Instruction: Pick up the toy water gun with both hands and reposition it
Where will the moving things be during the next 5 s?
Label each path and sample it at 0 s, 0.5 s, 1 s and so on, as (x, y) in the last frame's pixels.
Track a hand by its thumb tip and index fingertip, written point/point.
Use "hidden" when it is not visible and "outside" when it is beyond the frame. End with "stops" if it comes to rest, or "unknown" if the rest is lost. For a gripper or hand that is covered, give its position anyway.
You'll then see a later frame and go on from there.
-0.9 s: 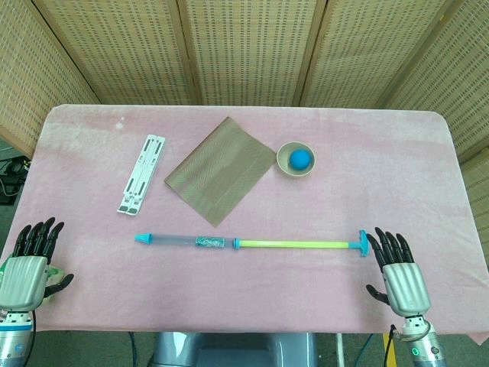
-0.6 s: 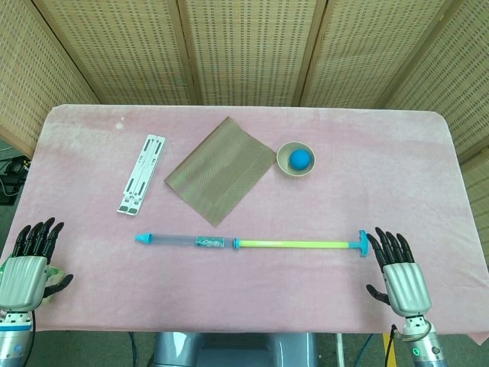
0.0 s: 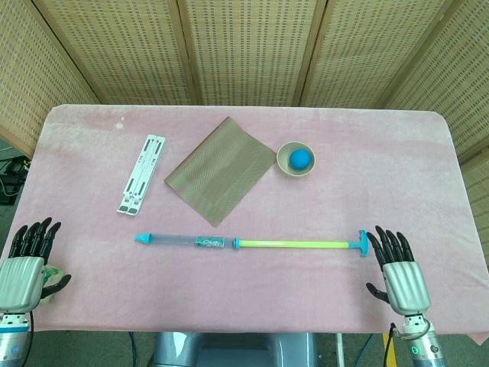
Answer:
blue and green toy water gun: (251, 243) (251, 243) (251, 243) (252, 244) (252, 244) (248, 244) (239, 238) (237, 232) stops
left hand: (70, 276)/(60, 222) (70, 274)/(60, 222) (70, 274)/(59, 221) (71, 273)/(61, 221) (71, 273)/(61, 221) (72, 274)/(62, 221) (73, 267)/(64, 214) (86, 246)/(82, 209) (103, 243)/(104, 219) (125, 245)/(128, 224) (138, 248)/(141, 233)
right hand: (367, 284)/(368, 232) (368, 260)/(368, 233) (355, 248)/(356, 230) (357, 251)/(358, 234) (355, 248)/(355, 239) (352, 248)/(352, 240) (345, 235)/(345, 228) (344, 223)/(344, 215) stops

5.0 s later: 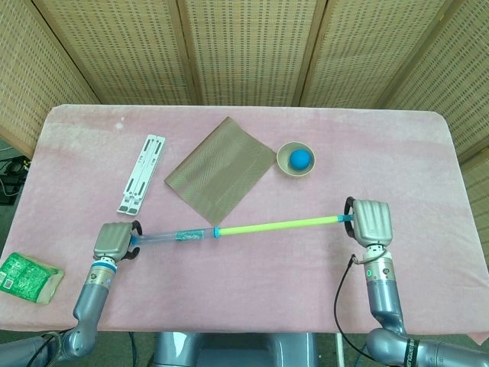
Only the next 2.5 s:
blue and green toy water gun: (240, 230) (241, 227) (240, 226) (238, 226) (240, 227) (246, 241)
left hand: (138, 248)/(141, 233) (142, 244)/(144, 232) (163, 235)/(165, 223) (176, 230)/(180, 217) (182, 233)/(185, 220) (172, 248)/(180, 205)
right hand: (345, 221)/(346, 214) (342, 219)/(342, 212) (319, 225)/(319, 218) (302, 231)/(301, 223) (302, 231)/(301, 223) (318, 248)/(313, 206)

